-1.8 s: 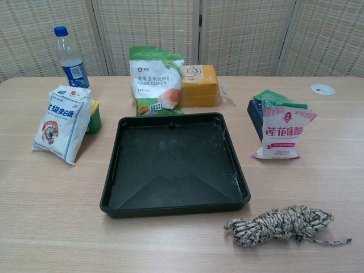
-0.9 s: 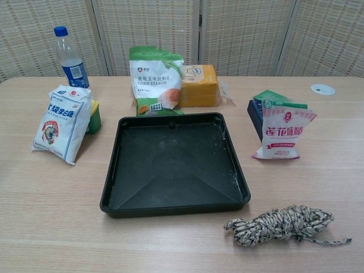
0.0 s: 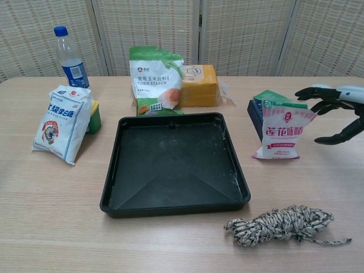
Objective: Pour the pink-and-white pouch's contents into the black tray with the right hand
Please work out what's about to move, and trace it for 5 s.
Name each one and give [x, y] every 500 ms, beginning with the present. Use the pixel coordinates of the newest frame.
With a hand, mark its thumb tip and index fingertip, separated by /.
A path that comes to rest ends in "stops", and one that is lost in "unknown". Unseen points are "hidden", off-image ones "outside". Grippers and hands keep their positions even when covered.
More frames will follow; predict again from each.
pink-and-white pouch: [283, 131] [279, 130] [282, 133] [275, 130] [264, 132] [256, 139] [259, 141] [258, 145] [253, 151] stops
right robot hand: [315, 140]/[295, 94] [288, 145]/[280, 102] [282, 127]/[279, 104] [274, 121]/[273, 102] [265, 121]/[264, 103] [256, 130]/[249, 104] [270, 131]/[255, 95] [267, 137]/[250, 97] [252, 146]/[233, 104] [268, 134]/[248, 91] [302, 151]/[276, 100]

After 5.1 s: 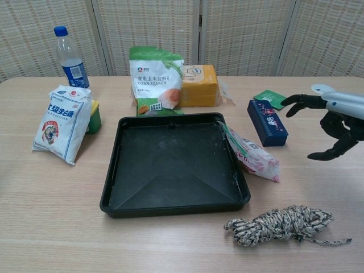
pink-and-white pouch: [253, 154] [253, 154] [253, 154] [253, 154] [253, 154] [258, 130] [243, 99] [222, 86] [214, 93] [211, 104] [209, 109]
right robot hand: [308, 156]/[281, 104] [291, 173]/[264, 123] [263, 178]/[242, 137] [259, 177]/[242, 138] [255, 175]/[248, 139] [259, 151]/[252, 112] [255, 116]/[238, 78] [244, 96]/[219, 64] [239, 97]/[211, 69] [235, 102]/[207, 77] [234, 101]/[212, 78]

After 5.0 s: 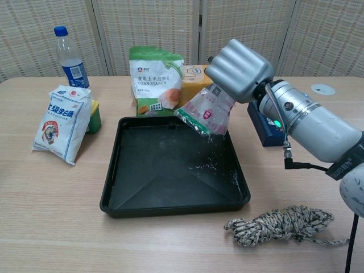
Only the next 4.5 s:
pink-and-white pouch: [209, 109] [217, 112] [232, 113] [251, 104] [265, 112] [263, 130] [248, 139] [249, 138] [251, 146] [251, 146]
right robot hand: [234, 101]/[212, 78] [234, 117]/[226, 95] [238, 128]/[242, 107] [245, 120]/[260, 100] [257, 131]/[275, 114] [258, 147]/[270, 125] [247, 152]/[254, 127] [255, 145]/[248, 121] [279, 131]/[271, 91] [337, 115]/[323, 67]

